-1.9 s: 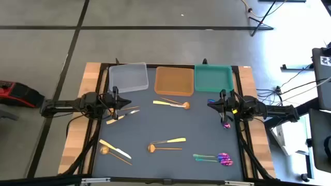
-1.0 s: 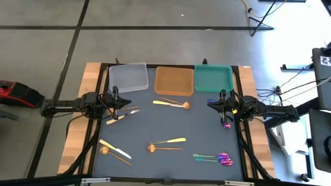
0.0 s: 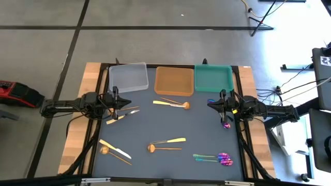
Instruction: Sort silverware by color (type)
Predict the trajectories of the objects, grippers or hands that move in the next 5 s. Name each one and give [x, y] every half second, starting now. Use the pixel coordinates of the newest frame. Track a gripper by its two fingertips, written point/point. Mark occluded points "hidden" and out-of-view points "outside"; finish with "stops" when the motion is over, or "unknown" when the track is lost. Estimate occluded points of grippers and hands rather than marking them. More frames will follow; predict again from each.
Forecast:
robot's left gripper: [131, 102]/[131, 102] [131, 102]/[131, 102] [131, 102]/[131, 102] [127, 95]/[127, 95] [131, 98]/[131, 98] stops
robot's right gripper: [208, 105]/[208, 105] [208, 105]/[208, 105] [208, 105]/[208, 105] [208, 104]/[208, 104] [205, 99]/[205, 99] [192, 99]/[192, 99] [173, 106]/[174, 103] [165, 105]/[165, 101] [165, 106]/[165, 102] [165, 108]/[166, 104] [165, 103]/[166, 99]

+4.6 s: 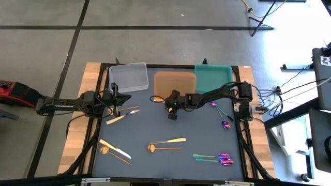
orange tray: [175, 86] [174, 81] [174, 77] stops
yellow-handled knife: [169, 103] [169, 103] [169, 102] [168, 101] [168, 101] [168, 100] [168, 101] [168, 101] [170, 88] [173, 76] [174, 76]
robot's right gripper: [165, 107]/[166, 103] [165, 103]/[166, 99] [164, 104]/[165, 100] [164, 101]/[166, 97] [163, 104]/[164, 100] [163, 100]/[164, 97] [164, 101]/[165, 98] [164, 101]/[164, 100] [164, 88]/[165, 87] [170, 73]/[170, 72] [171, 74]/[172, 72]

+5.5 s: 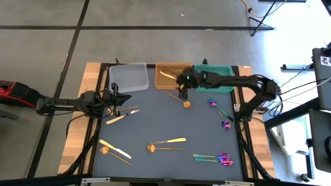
gold spoon: [179, 100] [179, 100] [179, 100] [179, 100] [183, 96] [193, 86] [202, 78] [205, 79] [207, 79] stops
robot's left gripper: [131, 96]/[131, 96] [131, 95]/[131, 95] [131, 95]/[131, 95] [131, 95]/[131, 95] [131, 95]/[131, 95] [131, 95]/[131, 95] [131, 94]/[131, 94] [131, 94]/[131, 94] [131, 94]/[131, 94] [132, 91]/[132, 94] [131, 100]/[132, 103]
robot's right gripper: [176, 89]/[178, 83] [180, 100]/[182, 95] [179, 102]/[181, 97] [179, 100]/[179, 100] [180, 99]/[180, 98] [191, 91]/[191, 91] [205, 77]/[205, 77] [210, 75]/[210, 75] [211, 77]/[212, 76] [195, 80]/[197, 75] [189, 93]/[190, 86]

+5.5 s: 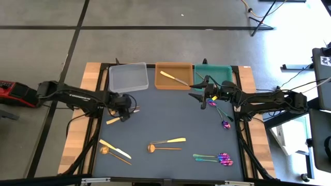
gold spoon: [122, 110] [122, 111] [125, 110] [141, 104] [155, 105] [162, 107] [163, 107] [175, 100] [194, 87] [209, 82] [210, 81]
robot's left gripper: [125, 108]/[127, 111] [125, 108]/[126, 111] [126, 110]/[126, 110] [143, 98]/[143, 99] [164, 104]/[164, 104] [170, 105]/[170, 106] [170, 105]/[170, 106] [169, 104]/[170, 107] [161, 103]/[161, 107] stops
robot's right gripper: [189, 93]/[190, 86] [189, 93]/[189, 86] [189, 93]/[189, 87] [188, 94]/[189, 88] [186, 97]/[186, 90] [176, 106]/[176, 99] [168, 108]/[167, 105] [168, 105]/[168, 105] [188, 81]/[188, 81] [209, 69]/[209, 69] [210, 74]/[211, 73]

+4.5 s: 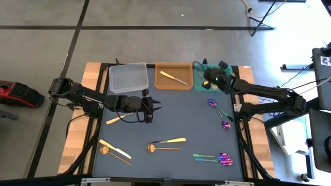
yellow-handled knife: [170, 141] [170, 141] [170, 141] [170, 141] [170, 141] [170, 141] [170, 138] [170, 136] [172, 109] [174, 82] [174, 74]
robot's left gripper: [161, 103]/[161, 107] [161, 103]/[161, 107] [161, 103]/[162, 107] [161, 105]/[162, 109] [159, 116]/[159, 121] [158, 121]/[158, 125] stops
robot's right gripper: [209, 69]/[209, 69] [210, 74]/[211, 73] [208, 75]/[212, 71] [196, 89]/[199, 83] [184, 121]/[183, 115] [177, 139]/[176, 133] [174, 142]/[173, 137] [174, 135]/[174, 133] [176, 109]/[176, 107] [178, 78]/[178, 77] [179, 77]/[180, 76]

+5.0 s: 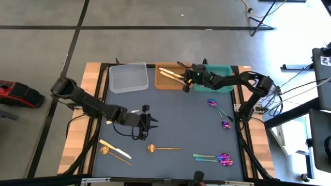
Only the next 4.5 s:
yellow-handled knife: [174, 74] [174, 81] [175, 83] stops
yellow-handled knife: [123, 117] [123, 117] [123, 117] [123, 117] [123, 117] [126, 115] [142, 105] [161, 88] [169, 79] [172, 83]
robot's left gripper: [158, 122]/[158, 126] [159, 122]/[158, 126] [148, 123]/[148, 126] [122, 113]/[123, 116] [118, 118]/[120, 121] [121, 118]/[121, 119] [141, 104]/[142, 106] [162, 86]/[163, 88] [169, 77]/[170, 79] [166, 81]/[168, 85]
robot's right gripper: [179, 77]/[180, 76] [176, 87]/[177, 83] [173, 122]/[172, 118] [173, 128]/[172, 123] [172, 127]/[171, 123] [172, 127]/[171, 123] [173, 131]/[172, 126] stops

